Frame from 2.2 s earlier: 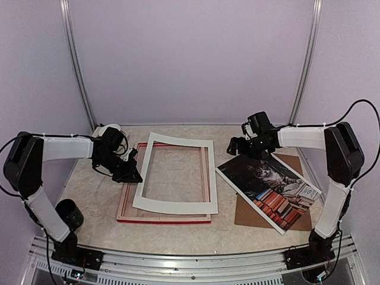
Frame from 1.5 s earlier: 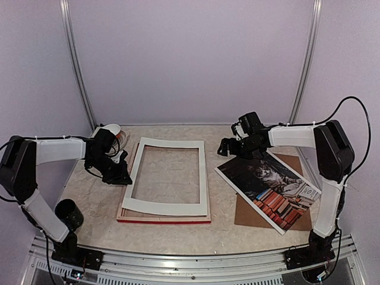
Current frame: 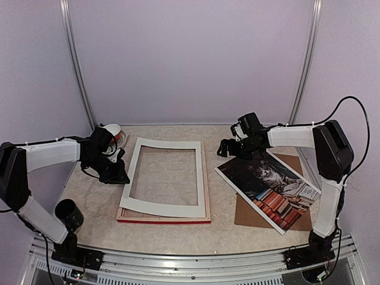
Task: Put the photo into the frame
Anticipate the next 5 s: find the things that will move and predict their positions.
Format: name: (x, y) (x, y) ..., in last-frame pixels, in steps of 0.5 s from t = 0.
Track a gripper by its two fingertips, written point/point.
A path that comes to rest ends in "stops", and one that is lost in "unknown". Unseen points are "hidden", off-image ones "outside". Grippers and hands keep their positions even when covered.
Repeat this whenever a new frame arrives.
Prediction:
robot's left gripper: (128, 183)/(129, 182) (128, 183)/(130, 183) (128, 183)/(129, 182) (126, 180)/(131, 179) (126, 173)/(138, 171) (155, 186)/(168, 189) (169, 197)/(181, 202) (171, 203)/(182, 208) (172, 207)/(183, 212) (170, 207)/(181, 212) (160, 174)/(176, 176)

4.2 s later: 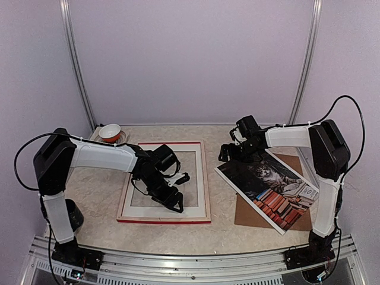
robot's left gripper: (171, 207)/(182, 212) (167, 198)/(180, 203) (154, 162)/(172, 161) (137, 155)/(156, 148) (134, 161)/(151, 151) (124, 164)/(141, 153) (122, 165)/(138, 153) (123, 169)/(139, 157) stops
robot's right gripper: (219, 159)/(237, 160) (219, 159)/(238, 160) (227, 155)/(246, 155) (241, 143)/(261, 144) (253, 147)/(273, 150) (254, 150)/(273, 154) (255, 153)/(274, 158) (258, 155)/(277, 160) stops

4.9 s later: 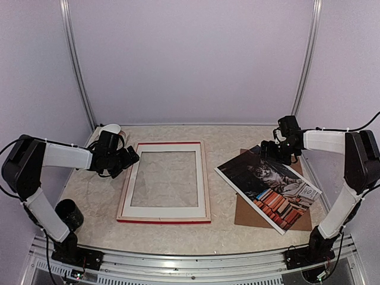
robot's left gripper: (123, 169)/(138, 157) (122, 170)/(138, 157) (123, 169)/(138, 157) (123, 165)/(139, 153) (129, 156)/(145, 144) (131, 142)/(148, 129) (132, 139)/(149, 127) (133, 139)/(150, 127) (134, 140)/(152, 128) (143, 144)/(161, 133) (152, 143)/(169, 134)
robot's right gripper: (259, 155)/(277, 160) (260, 154)/(278, 160) (260, 153)/(278, 160) (260, 153)/(278, 160) (263, 144)/(280, 152) (262, 133)/(279, 143) (261, 131)/(278, 141) (260, 133)/(276, 143) (259, 134)/(276, 144) (269, 141)/(285, 152) (284, 149)/(300, 161)

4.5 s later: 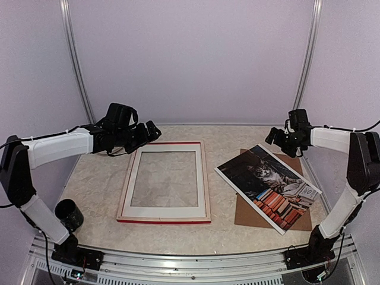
robot's left gripper: (142, 144)/(160, 133) (150, 143)/(167, 133) (177, 137)/(195, 130) (207, 160)/(225, 158) (216, 174)/(234, 174) (221, 181)/(239, 181) (221, 183)/(239, 183) (222, 182)/(240, 182) (224, 180)/(241, 180) stops
robot's right gripper: (266, 140)/(283, 150) (282, 148)/(298, 159) (285, 154)/(301, 166) (291, 162)/(307, 174) (296, 166)/(311, 179) (301, 172)/(317, 185) (301, 176)/(317, 189) (303, 180)/(318, 193) (299, 179)/(313, 194) (309, 182)/(324, 196) (303, 182)/(317, 197)

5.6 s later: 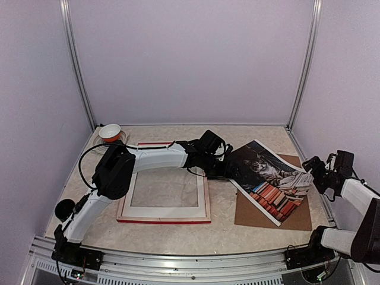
cat photo with white back: (265, 178) (262, 175) (262, 175) (263, 174) (266, 168) (277, 153) (267, 143) (251, 136) (217, 155) (209, 162) (209, 165)
robot's left gripper: (225, 179)/(242, 178) (225, 180)/(242, 179) (226, 181)/(242, 180) (226, 181)/(243, 180) (224, 180)/(241, 178) (213, 153)/(230, 148) (187, 144)/(205, 139) (172, 137)/(190, 130) (159, 146)/(176, 136) (156, 152)/(172, 141) (157, 158)/(172, 146)
robot's right gripper: (304, 164)/(314, 180) (300, 169)/(308, 184) (295, 173)/(302, 188) (296, 177)/(298, 183) (298, 175)/(298, 175) (309, 146)/(309, 146) (301, 116)/(301, 116) (253, 126)/(253, 126) (224, 151)/(224, 151) (211, 170)/(211, 170) (200, 186)/(203, 181)

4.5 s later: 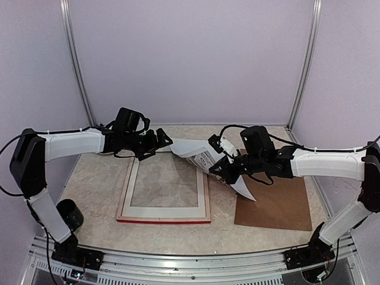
cat photo with white back: (209, 163) (209, 165) (209, 168) stops
robot's left gripper: (155, 153)/(172, 142) (157, 158)/(172, 146) (157, 159)/(172, 147) (159, 159)/(174, 147) (165, 164)/(180, 153) (166, 169)/(181, 158) (167, 173)/(182, 163) (173, 174)/(188, 164) (175, 174)/(189, 163) (176, 175)/(189, 164) (178, 167)/(188, 155)
robot's right gripper: (210, 171)/(210, 171) (199, 187)/(203, 181) (197, 190)/(204, 176) (229, 152)/(243, 152) (235, 163)/(250, 168) (239, 163)/(253, 170) (238, 165)/(251, 173) (236, 166)/(249, 174) (235, 167)/(246, 175) stops

